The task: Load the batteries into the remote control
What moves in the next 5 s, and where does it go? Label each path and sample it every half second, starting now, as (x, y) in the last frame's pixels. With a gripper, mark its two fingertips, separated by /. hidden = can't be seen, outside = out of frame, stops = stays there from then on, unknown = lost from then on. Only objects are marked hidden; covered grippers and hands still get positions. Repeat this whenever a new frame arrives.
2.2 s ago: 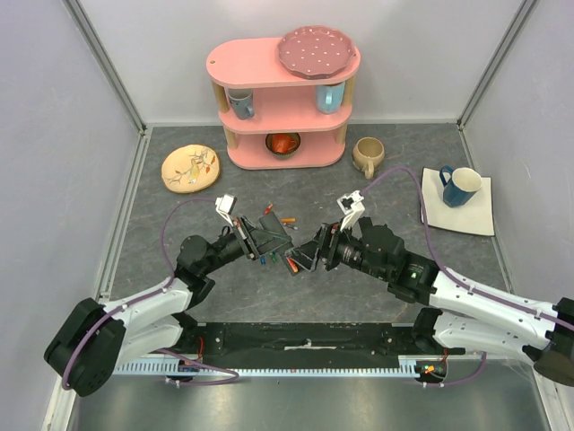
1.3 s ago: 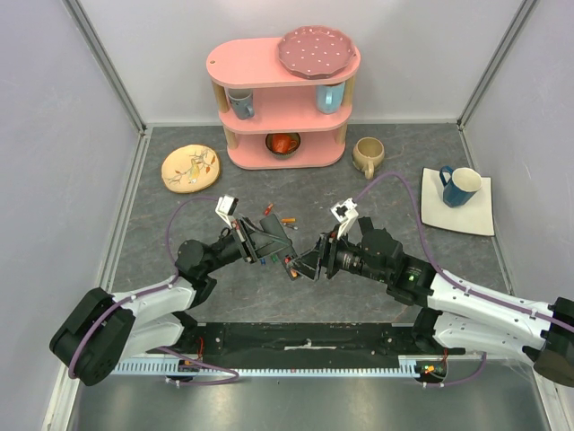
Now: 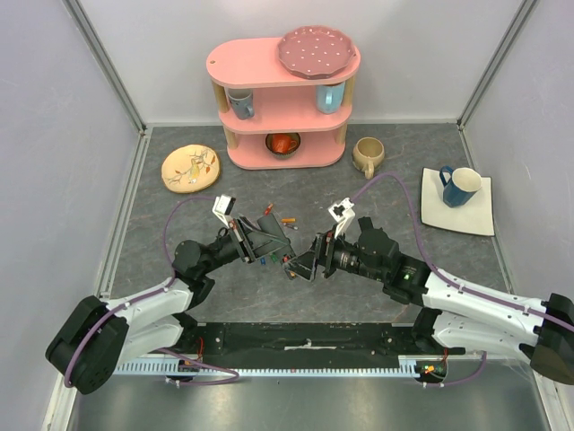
black remote control: (278, 246) (274, 254) (268, 265) (265, 271) stops
red-orange battery: (290, 268) (285, 275) (277, 286) stops
robot's left gripper: (289, 239)/(289, 240) (289, 243)/(288, 243) (273, 259)/(273, 260) (273, 264)/(273, 265) stops
robot's right gripper: (284, 265)/(299, 256) (310, 228)/(332, 218) (315, 245)/(341, 237) (325, 243)/(342, 241) (324, 247)/(337, 246) (320, 246)/(341, 244) (320, 242)/(343, 237) (319, 246)/(341, 241) (317, 242)/(337, 238) (314, 239)/(336, 234) (318, 237)/(335, 235)

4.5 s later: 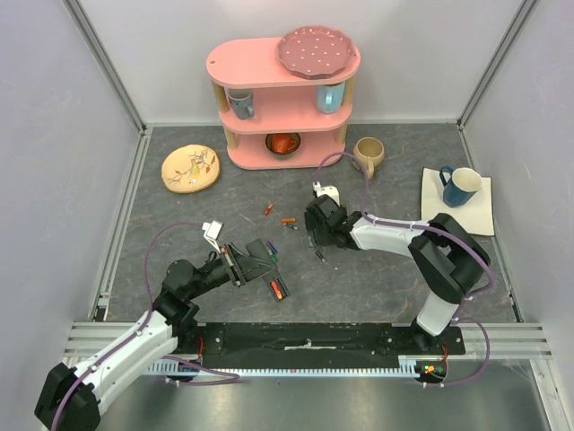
robot's right gripper: (314, 239)/(336, 235) (318, 237)/(335, 235) (320, 237)/(333, 237) (331, 233)/(343, 238) (329, 232)/(340, 239) (328, 232)/(349, 240) (327, 233)/(338, 227) (329, 239)/(338, 234) (329, 240)/(335, 235) (325, 241)/(331, 238) (327, 241)/(332, 239)

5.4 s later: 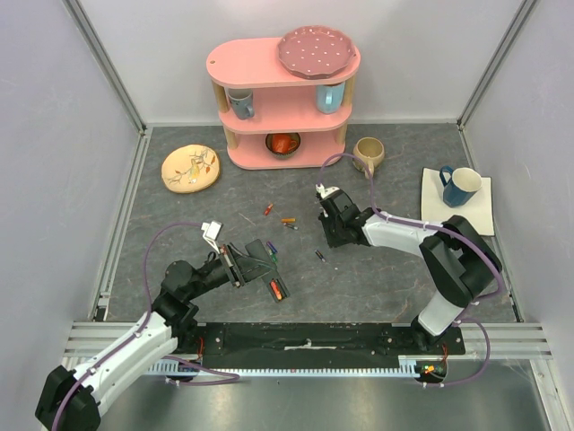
black remote control: (267, 270) (274, 267) (279, 256) (281, 251) (281, 249) (281, 250) (281, 253) stops
red-orange battery: (276, 291) (282, 286) (288, 275) (290, 269) (291, 267) (290, 269) stops
blue battery: hidden hidden (312, 250) (300, 262) (296, 265) stops
robot's left gripper: (275, 264)/(275, 264) (281, 260)/(281, 260) (287, 246)/(287, 246) (289, 243)/(289, 243) (288, 242)/(289, 242) (288, 244)/(288, 244) (288, 247)/(288, 246) stops
robot's right gripper: (330, 242)/(333, 241) (335, 248)/(335, 248) (310, 258)/(310, 258) (303, 268)/(303, 268) (301, 272)/(301, 272) stops

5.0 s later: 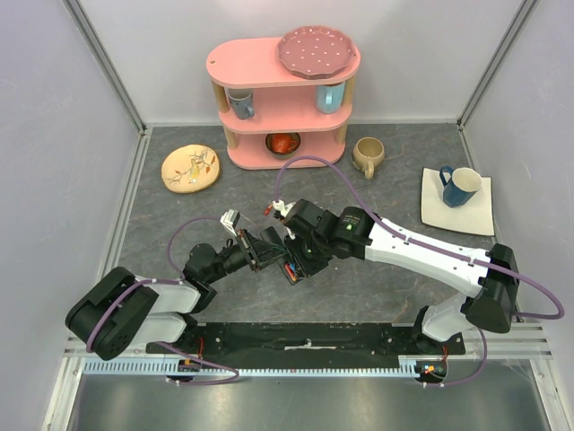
robot's right gripper: (299, 274)/(301, 273) (298, 275)/(304, 271) (299, 276)/(307, 270) (299, 274)/(302, 273) (298, 276)/(300, 275) (301, 282)/(302, 282) stops

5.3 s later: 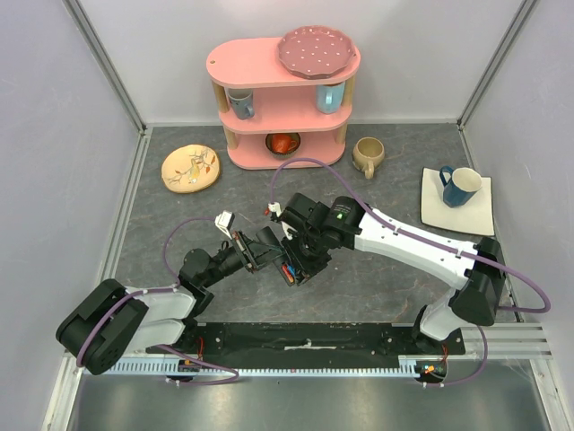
robot's right gripper: (299, 282)/(300, 281) (297, 283)/(302, 281) (294, 283)/(302, 278) (285, 270)/(297, 262) (308, 255)/(331, 242) (296, 274)/(312, 258) (297, 278)/(308, 261) (295, 281)/(305, 264) (295, 278)/(303, 264) (294, 277)/(301, 265) (293, 276)/(298, 267)

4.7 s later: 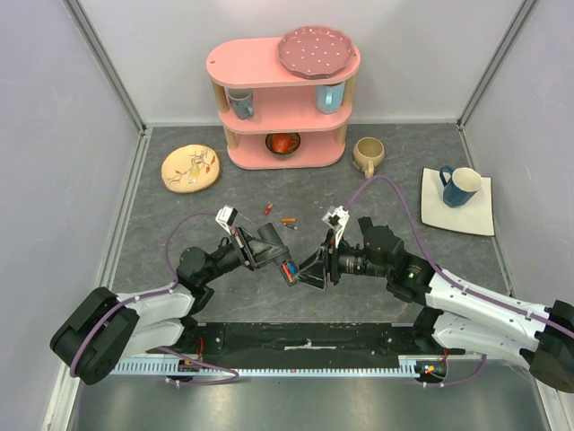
black remote control: (279, 254) (279, 254) (281, 255) (282, 257) (283, 259) (283, 260) (283, 263) (282, 265) (280, 270) stops
red-orange battery: (288, 274) (288, 273) (289, 274) (289, 276) (290, 279) (291, 281) (290, 283) (288, 285) (285, 291) stops
blue battery: (292, 271) (292, 270) (294, 273) (295, 276) (295, 278) (296, 280) (295, 282) (294, 284) (291, 290) stops
robot's left gripper: (288, 248)/(287, 247) (288, 248)/(288, 247) (289, 249)/(289, 248) (290, 250)/(289, 249) (291, 252)/(291, 251) (292, 255)/(292, 255) (292, 255)/(292, 254) (290, 260)/(290, 259) (288, 264)/(288, 264) stops
robot's right gripper: (293, 276)/(299, 266) (292, 275)/(296, 267) (290, 271)/(293, 267) (291, 270)/(292, 268) (289, 271)/(295, 265) (289, 274)/(292, 271) (294, 254)/(307, 244) (349, 230)/(372, 230) (354, 228)/(375, 225) (356, 227)/(374, 225) (359, 226)/(373, 225)

